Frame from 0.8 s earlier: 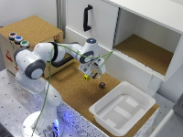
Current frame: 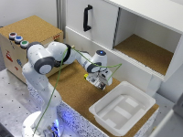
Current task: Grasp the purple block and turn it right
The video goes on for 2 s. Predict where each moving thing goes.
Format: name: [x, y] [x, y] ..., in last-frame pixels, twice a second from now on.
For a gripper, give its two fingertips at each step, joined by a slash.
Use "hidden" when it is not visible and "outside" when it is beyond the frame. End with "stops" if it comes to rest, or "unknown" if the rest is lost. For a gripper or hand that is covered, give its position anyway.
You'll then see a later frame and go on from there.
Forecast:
purple block: [102, 85] [103, 85] [104, 85] [101, 83] [99, 82]
gripper: [105, 85]/[97, 80] [107, 86]/[99, 81] [107, 85]/[99, 80] [105, 83]/[101, 81] [103, 79]/[101, 77]

